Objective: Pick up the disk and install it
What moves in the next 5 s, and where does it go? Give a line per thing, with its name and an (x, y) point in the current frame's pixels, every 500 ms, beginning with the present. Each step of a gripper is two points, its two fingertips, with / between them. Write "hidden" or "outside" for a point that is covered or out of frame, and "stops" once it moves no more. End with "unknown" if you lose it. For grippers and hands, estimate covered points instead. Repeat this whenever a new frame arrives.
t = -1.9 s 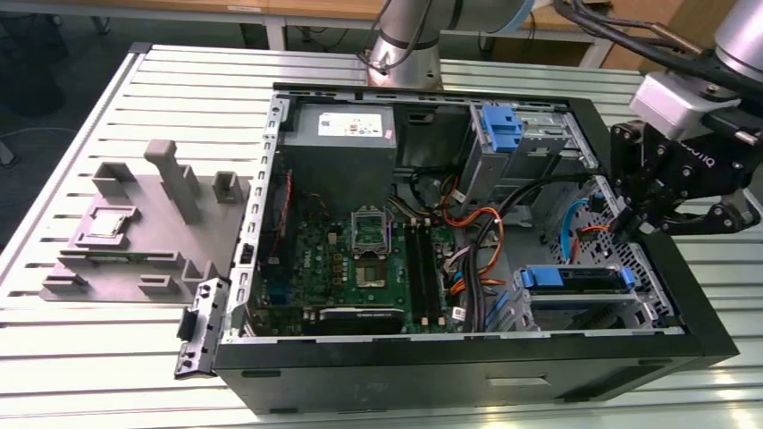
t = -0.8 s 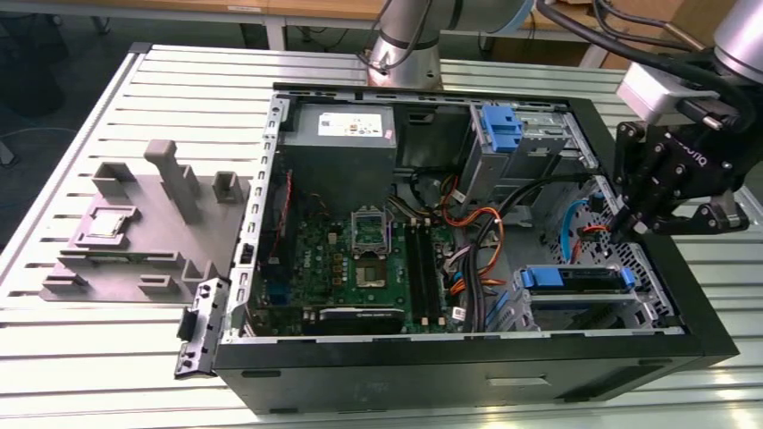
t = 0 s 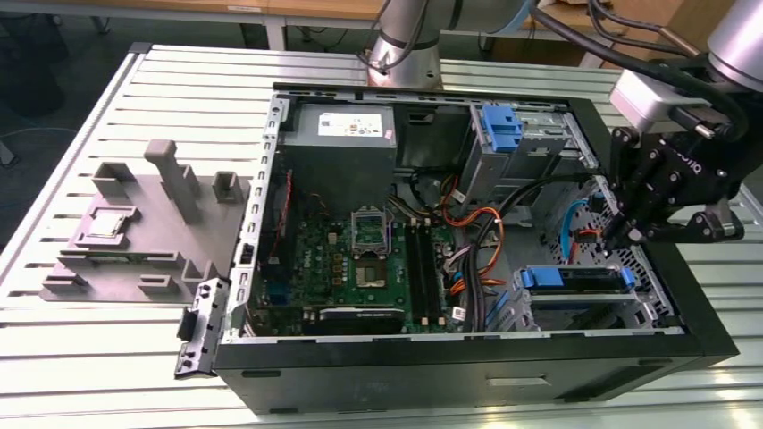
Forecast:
gripper: (617, 237)/(621, 244) (616, 244)/(620, 250) (612, 248)/(616, 254) (610, 249)/(613, 255) (606, 250)/(609, 257) (606, 253)/(609, 259) (606, 256)/(609, 263) (604, 259)/(607, 266) stops

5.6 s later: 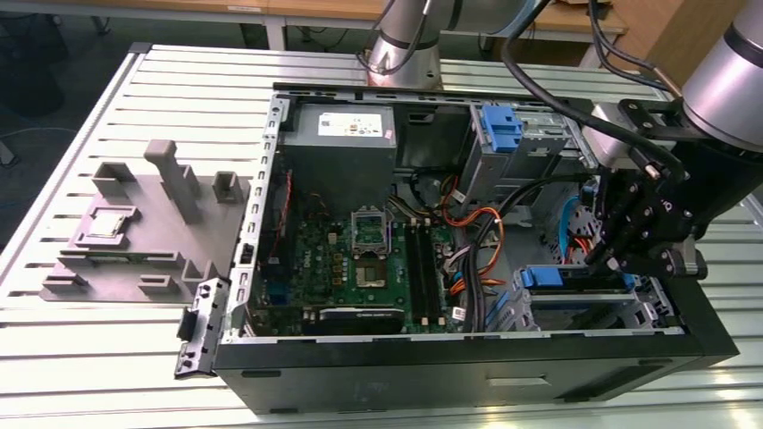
gripper: (600, 264)/(604, 270) (601, 261)/(605, 271) (603, 255)/(609, 268) (606, 260)/(607, 263) (606, 261)/(607, 261) (606, 261)/(607, 261) (606, 261)/(606, 261) (605, 261)/(605, 261) (594, 261)/(594, 261) (594, 261)/(594, 261) (597, 255)/(597, 255)

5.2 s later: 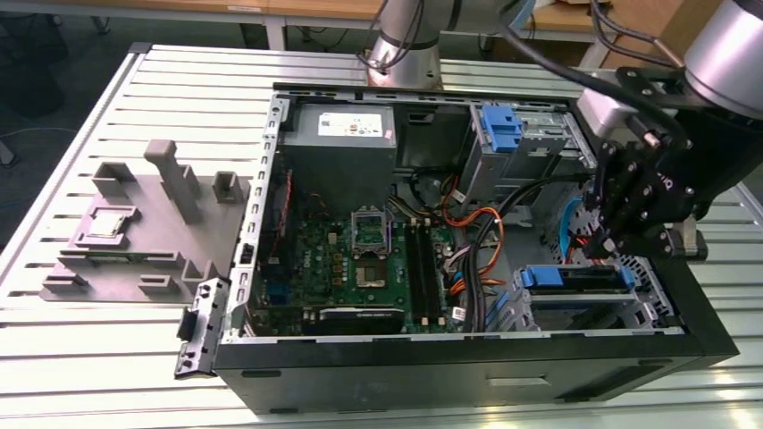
gripper: (600, 250)/(600, 250) (601, 238)/(601, 238) (598, 225)/(598, 225) (599, 212)/(599, 213) (595, 201)/(595, 201) (591, 191)/(591, 191) (590, 186)/(590, 186) (591, 186)/(591, 186) (592, 190)/(594, 193) (592, 191)/(597, 199) (589, 186)/(597, 200)

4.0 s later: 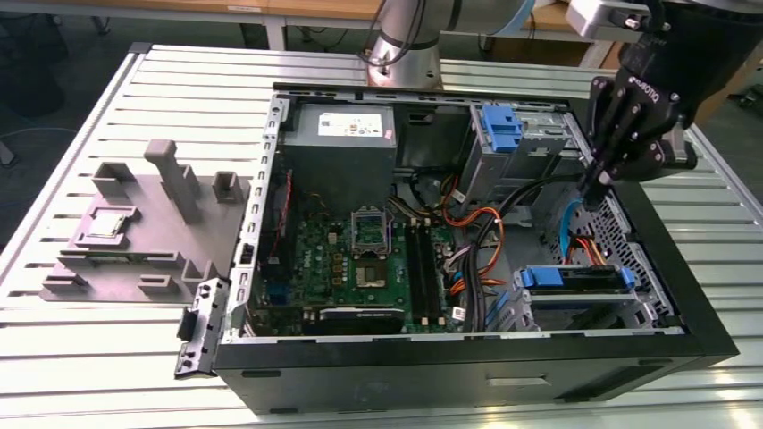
gripper: (592, 190)/(594, 193) (592, 191)/(597, 199) (589, 186)/(597, 200) (589, 183)/(597, 197) (586, 179)/(595, 193) (585, 184)/(594, 197) (586, 190)/(595, 203) (586, 196)/(595, 208) (589, 206)/(589, 207) (590, 209)/(590, 209) (589, 211)/(596, 219)

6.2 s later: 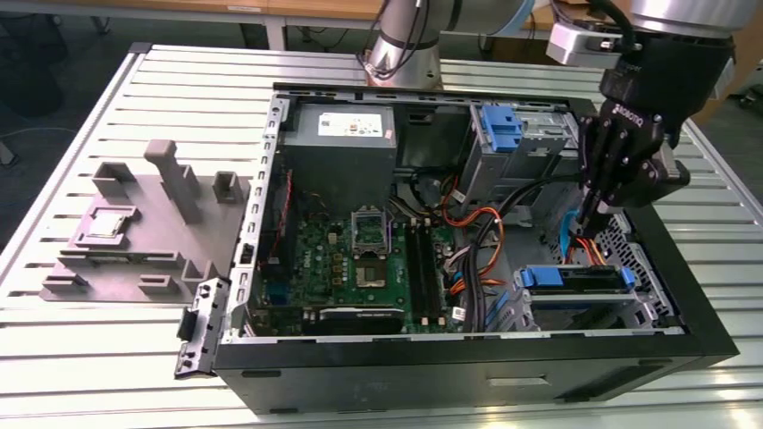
gripper: (592, 224)/(595, 227) (588, 225)/(591, 229) (586, 224)/(589, 228) (586, 229)/(588, 233) (589, 235)/(591, 239) (588, 236)/(591, 240) (587, 238)/(590, 243) (589, 244)/(591, 249) (590, 250)/(592, 254) stops

